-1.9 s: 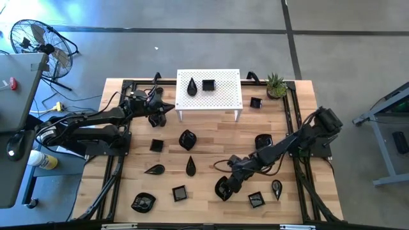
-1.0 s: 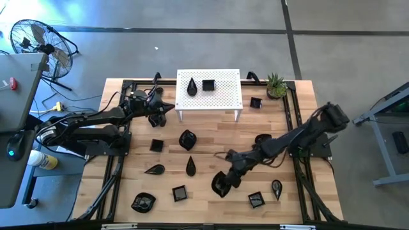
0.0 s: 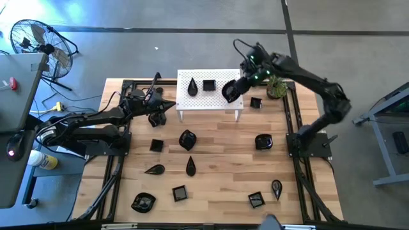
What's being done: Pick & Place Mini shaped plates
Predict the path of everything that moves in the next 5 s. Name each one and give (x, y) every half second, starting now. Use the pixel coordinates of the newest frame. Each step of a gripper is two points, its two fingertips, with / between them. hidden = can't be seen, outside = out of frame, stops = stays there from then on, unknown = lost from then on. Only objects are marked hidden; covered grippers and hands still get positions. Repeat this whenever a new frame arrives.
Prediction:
black square mini plate: (157, 146) (157, 146) (157, 146) (157, 146) (157, 146) (157, 146) (157, 146) (157, 146) (159, 144) (166, 139) (173, 134)
robot's left gripper: (176, 103)/(176, 103) (176, 103)/(176, 103) (176, 103)/(176, 103) (176, 103)/(176, 103) (176, 104)/(176, 104) (168, 112)/(168, 112) (165, 125)/(165, 125) (162, 143)/(162, 145) (157, 148)/(157, 151) (156, 149)/(156, 151) (163, 147)/(163, 147)
robot's right gripper: (237, 87)/(237, 87) (234, 81)/(234, 81) (234, 81)/(234, 81) (234, 79)/(236, 78) (238, 81)/(238, 81) (243, 97)/(243, 97) (243, 100)/(243, 100) stops

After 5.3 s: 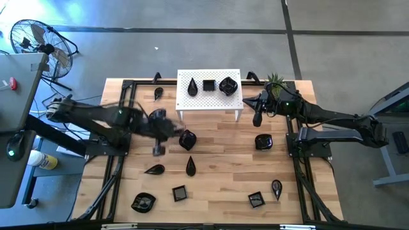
black square mini plate: (177, 132) (196, 93) (209, 84) stops
robot's left gripper: (176, 133)/(176, 134) (196, 96)/(196, 96) (210, 84)/(210, 84) (210, 85)/(210, 85) (209, 85)/(209, 85) (209, 84)/(210, 86) (211, 93)/(211, 93) (203, 99)/(204, 99) (184, 108)/(184, 108) (177, 110)/(177, 110) (177, 108)/(177, 108)
robot's right gripper: (242, 100)/(243, 100) (242, 100)/(243, 100) (242, 100)/(243, 100) (242, 100)/(243, 100) (242, 100)/(243, 100) (242, 100)/(243, 100) (243, 101)/(243, 101) (243, 101)/(243, 101) (243, 101)/(243, 101) (251, 120)/(251, 119) (249, 141)/(252, 139)

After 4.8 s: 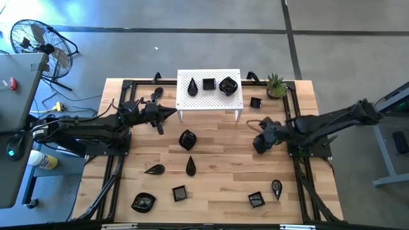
black leaf-shaped mini bowl: (187, 140) (187, 140) (187, 140) (187, 140) (187, 141) (194, 137) (200, 134) (202, 134) (204, 134) (206, 135) (206, 138)
robot's left gripper: (177, 110)/(177, 110) (177, 111)/(177, 111) (174, 131)/(174, 132) (176, 135)/(177, 136) (181, 138)/(182, 139) (190, 132)/(190, 132) (194, 129)/(194, 129) (197, 130)/(197, 130) (198, 132)/(198, 132) (200, 132)/(200, 132) (197, 132)/(199, 135)
robot's right gripper: (254, 140)/(255, 139) (227, 147)/(229, 144) (227, 144)/(229, 140) (227, 142)/(229, 139) (227, 142)/(229, 139) (223, 141)/(224, 137) (217, 136)/(219, 133) (213, 137)/(216, 135) stops

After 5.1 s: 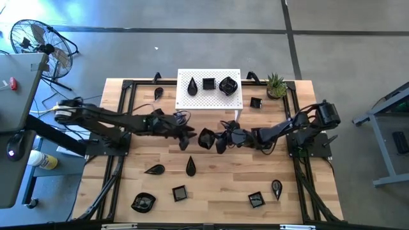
black leaf-shaped mini bowl: (206, 139) (213, 120) (223, 97) (232, 75) (237, 65) (243, 65) (242, 68) (240, 73) (237, 76) (231, 78) (229, 78)
robot's left gripper: (194, 129)/(196, 134) (187, 117)/(187, 118) (189, 118)/(189, 118) stops
robot's right gripper: (213, 135)/(213, 135) (222, 114)/(222, 114) (236, 75)/(236, 75) (242, 68)/(242, 68) (245, 66)/(245, 66) (253, 69)/(253, 69) (253, 73)/(253, 73) (251, 79)/(251, 79) (241, 77)/(242, 77) (240, 81)/(240, 81) (237, 80)/(237, 80)

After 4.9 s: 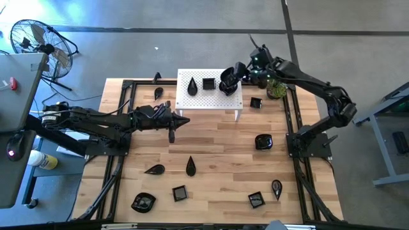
black leaf-shaped mini bowl: (229, 77) (229, 79) (228, 84) stops
robot's left gripper: (190, 120)/(190, 120) (190, 120)/(190, 120) (190, 120)/(190, 120) (190, 120)/(190, 120) (190, 120)/(190, 121) (189, 120)/(189, 121) (179, 133)/(179, 134) (164, 159)/(164, 160) (152, 164)/(153, 167) stops
robot's right gripper: (238, 79)/(238, 79) (237, 80)/(237, 80) (238, 84)/(238, 84) (236, 83)/(238, 83) (232, 84)/(232, 84) (229, 111)/(229, 111) (234, 117)/(234, 117) stops

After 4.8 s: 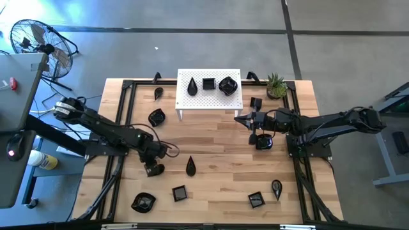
black teardrop mini plate: (155, 169) (158, 169) (158, 169) (158, 169) (159, 170) (159, 170) (160, 171) (165, 160) (176, 143) (183, 140) (186, 140)
robot's left gripper: (151, 166)/(152, 169) (150, 169)/(151, 172) (150, 170)/(152, 173) (152, 171)/(154, 174) (154, 171)/(155, 173) (155, 171)/(156, 172) (156, 171)/(156, 171) (162, 158)/(162, 158) (176, 136)/(176, 136) (183, 136)/(183, 136) (189, 136)/(187, 137)

